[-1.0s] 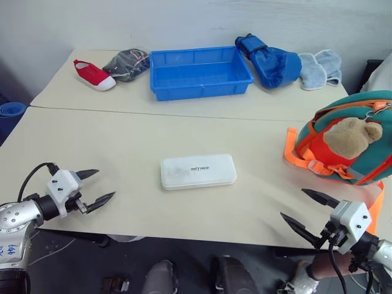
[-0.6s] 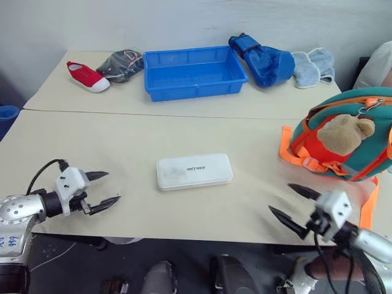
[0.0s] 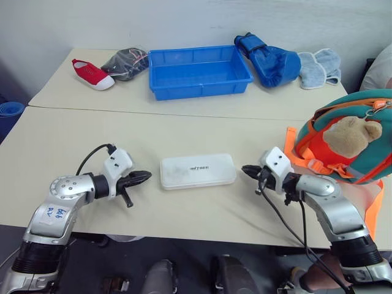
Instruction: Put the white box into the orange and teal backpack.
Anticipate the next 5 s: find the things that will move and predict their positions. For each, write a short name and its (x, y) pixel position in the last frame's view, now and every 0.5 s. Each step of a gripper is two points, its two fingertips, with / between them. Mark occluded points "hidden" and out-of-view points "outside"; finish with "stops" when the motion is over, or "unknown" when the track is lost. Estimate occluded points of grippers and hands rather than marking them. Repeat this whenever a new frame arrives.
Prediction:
white box: (198, 171) (197, 175) (200, 181) (204, 181) (207, 179) (211, 174) (215, 169) (214, 181) (195, 160) (171, 145) (142, 129)
orange and teal backpack: (352, 138) (352, 138) (352, 138) (352, 138) (352, 138) (352, 138) (352, 138) (352, 138) (347, 136) (292, 142) (267, 160)
plush bear zipper charm: (350, 137) (350, 137) (350, 137) (350, 137) (350, 137) (350, 137) (350, 137) (350, 137) (318, 111) (231, 115) (221, 160)
left gripper: (151, 173)/(152, 175) (158, 173)/(159, 175) (153, 178)/(158, 184) (165, 176)/(170, 175) (181, 176)/(187, 172) (187, 175)/(192, 173) (194, 173)/(197, 175) (194, 182)/(198, 186) (179, 165)/(182, 167) (157, 149)/(160, 150) (129, 138)/(132, 137)
right gripper: (243, 167)/(241, 169) (235, 174)/(234, 176) (251, 185)/(249, 187) (248, 183)/(247, 185) (264, 184)/(258, 187) (314, 195)/(294, 200) (364, 206)/(330, 214) (391, 184)/(379, 190) (318, 157)/(311, 158) (232, 162)/(224, 164) (250, 200)/(243, 204)

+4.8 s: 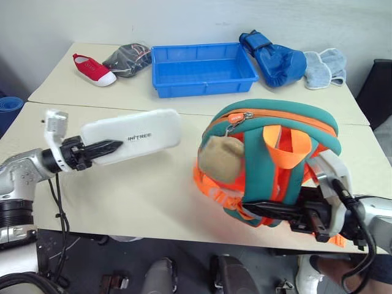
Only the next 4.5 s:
white box: (130, 137) (159, 116) (189, 146) hidden hidden hidden hidden hidden hidden hidden
plush bear zipper charm: (221, 159) (222, 161) (212, 168) (213, 160) (211, 147) (218, 149) (222, 159) (215, 161) (206, 163) (198, 162)
left gripper: (121, 143)/(123, 142) (140, 129)/(145, 129) (176, 149)/(178, 156) (213, 133)/(212, 143) (204, 127)/(204, 151) (209, 128)/(203, 166) (217, 142)/(217, 162) (210, 150)/(212, 163) (200, 155)/(203, 164) (190, 157)/(193, 164)
right gripper: (249, 201)/(241, 205) (252, 199)/(244, 203) (254, 202)/(246, 205) (251, 197)/(243, 199) (247, 189)/(240, 191) (244, 189)/(237, 190) (244, 190)/(237, 191) (248, 188)/(241, 189) (252, 184)/(245, 185) (252, 183)/(245, 184)

